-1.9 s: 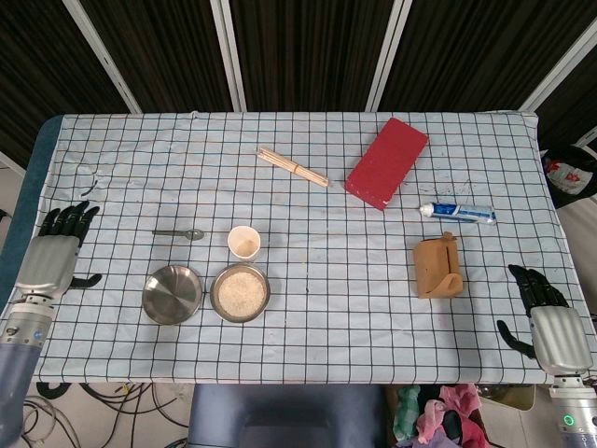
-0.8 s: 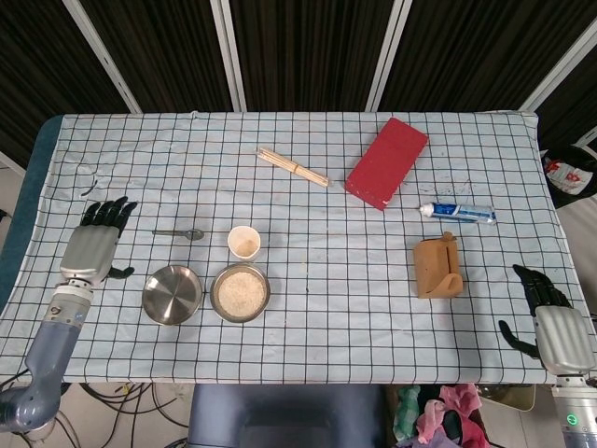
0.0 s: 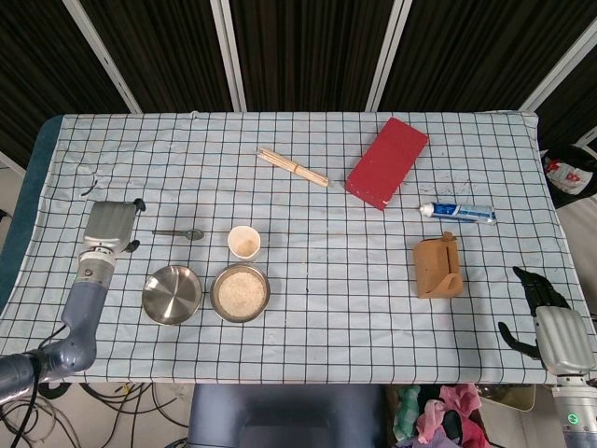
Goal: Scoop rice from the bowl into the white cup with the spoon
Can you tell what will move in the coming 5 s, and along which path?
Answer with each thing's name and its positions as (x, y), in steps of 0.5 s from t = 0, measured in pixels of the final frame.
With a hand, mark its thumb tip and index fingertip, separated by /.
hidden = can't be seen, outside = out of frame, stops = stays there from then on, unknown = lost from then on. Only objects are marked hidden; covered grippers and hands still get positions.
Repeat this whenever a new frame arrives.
metal spoon: (180, 233) (180, 233) (180, 233) (180, 233) (180, 233) (179, 237) (182, 234) (191, 234) (207, 248) (221, 267) (223, 276)
left robot hand: (138, 243)/(144, 209) (152, 235)/(153, 223) (161, 236)/(163, 226) (169, 237)/(170, 229) (168, 236)/(169, 229) (169, 237)/(170, 230) (173, 233)/(174, 226) (182, 230)/(185, 222) (201, 242)/(209, 231) (221, 264)/(235, 253) (225, 274)/(237, 266)
right robot hand: (500, 324)/(514, 268) (505, 322)/(520, 267) (507, 322)/(523, 267) (507, 322)/(524, 266) (508, 321)/(525, 266) (508, 320)/(524, 266) (507, 321)/(524, 267) (509, 322)/(526, 267) (509, 320)/(528, 266) stops

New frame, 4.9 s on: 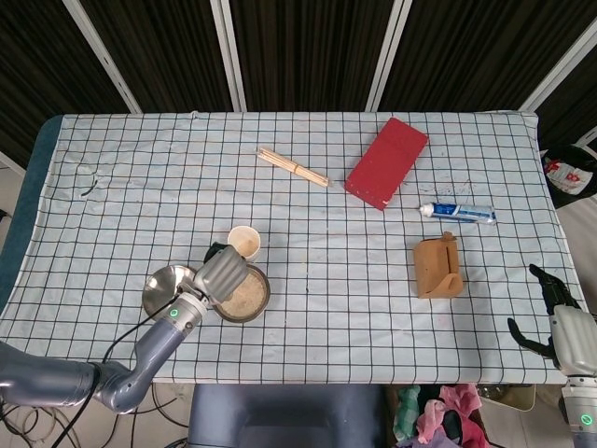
metal spoon: (223, 276) hidden hidden (229, 274) (233, 275) hidden hidden hidden hidden (229, 284) (232, 285)
left robot hand: (225, 273)/(237, 266) (227, 274)/(237, 267) (228, 274)/(237, 268) (231, 274)/(239, 267) (234, 276)/(243, 269) (236, 281)/(245, 273) (237, 283)/(247, 275) (236, 282)/(248, 273) (235, 282)/(249, 273) (230, 280)/(240, 269) (227, 279)/(236, 267)

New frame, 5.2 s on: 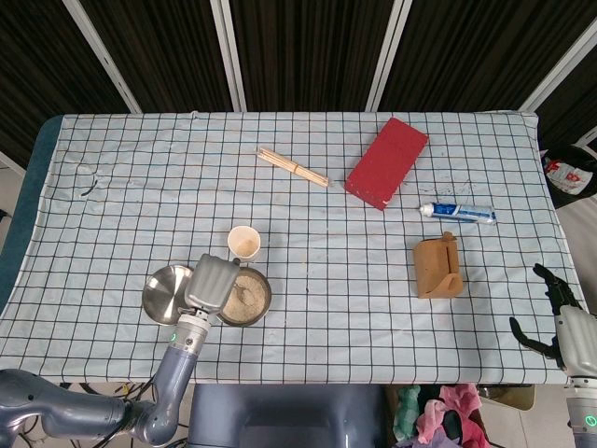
metal spoon: (233, 286) (232, 278) (234, 258) (222, 235) (223, 227) (227, 228) hidden (245, 222) (232, 223) (191, 257) (163, 281)
left robot hand: (227, 279)/(235, 267) (223, 270)/(230, 258) (221, 248)/(227, 234) (210, 227)/(216, 212) (213, 220)/(220, 205) (226, 222)/(236, 208) (239, 225)/(251, 214) (248, 229)/(261, 220) (236, 226)/(249, 215) (181, 249)/(188, 234) (153, 275)/(159, 261)

